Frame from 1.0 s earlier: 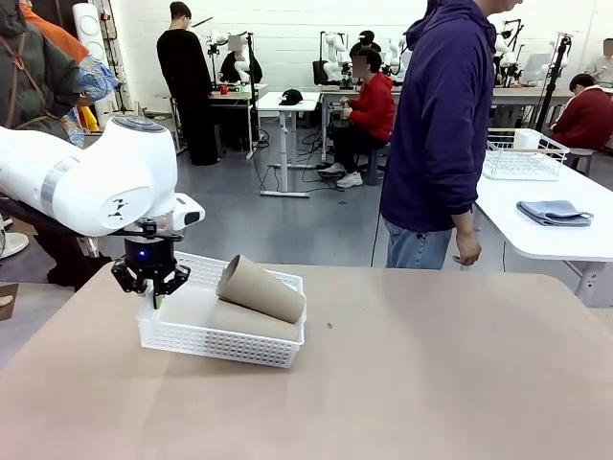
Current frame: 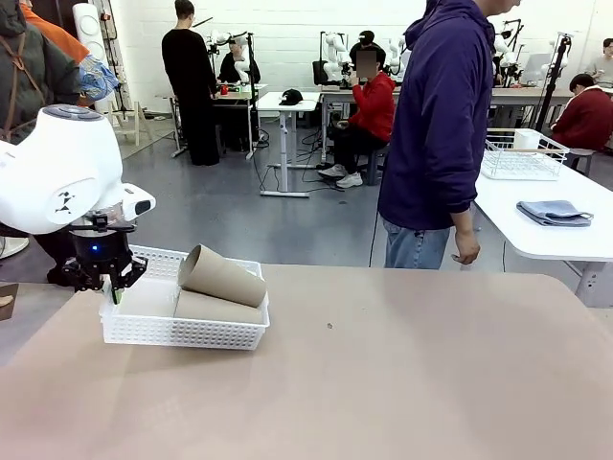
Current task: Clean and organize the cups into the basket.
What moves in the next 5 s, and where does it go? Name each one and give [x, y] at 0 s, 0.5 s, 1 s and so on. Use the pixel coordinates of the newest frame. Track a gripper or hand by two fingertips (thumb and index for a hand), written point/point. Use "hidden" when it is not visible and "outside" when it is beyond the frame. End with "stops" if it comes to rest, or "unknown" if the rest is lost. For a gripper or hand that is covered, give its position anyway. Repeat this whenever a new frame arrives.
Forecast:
white plastic basket: [185, 302] [186, 306] [185, 309] [170, 314] [142, 308] [123, 305] [119, 306] [118, 310] stops
beige cup: [221, 277] [222, 280] [222, 283] [212, 291] [184, 287] [162, 283] [153, 283] [148, 285] stops
beige cup: [217, 313] [219, 317] [217, 321] [199, 330] [169, 323] [146, 319] [136, 319] [132, 321] stops
hand of person in purple jacket: [453, 257]/[462, 264] [453, 257]/[461, 264] [452, 258]/[461, 264] [451, 258]/[460, 264] [449, 257]/[458, 264] [447, 257]/[457, 265] [445, 258]/[454, 265] [441, 257]/[450, 265] [437, 257]/[444, 264] [433, 257]/[440, 263] [430, 257]/[438, 263]
robot's left gripper: [115, 301]/[112, 301] [117, 307]/[114, 307] [117, 307]/[114, 307] [103, 309]/[99, 308] [76, 300]/[73, 300] [56, 298]/[53, 297] [59, 303]/[53, 301] [70, 306]/[38, 298] [71, 302]/[36, 293] [73, 297]/[30, 287] [63, 268]/[12, 264]

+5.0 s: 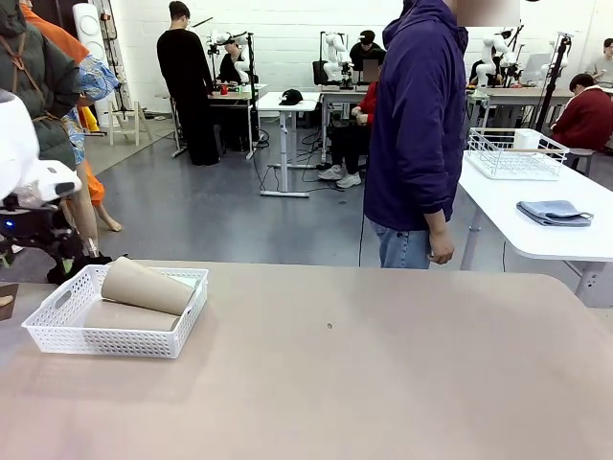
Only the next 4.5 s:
hand of person in purple jacket: [430, 257]/[438, 263] [436, 258]/[443, 265] [444, 260]/[452, 265] [447, 260]/[455, 266] stops
robot's left gripper: [63, 268]/[12, 264] [40, 234]/outside [39, 229]/outside [40, 226]/outside outside outside outside stops

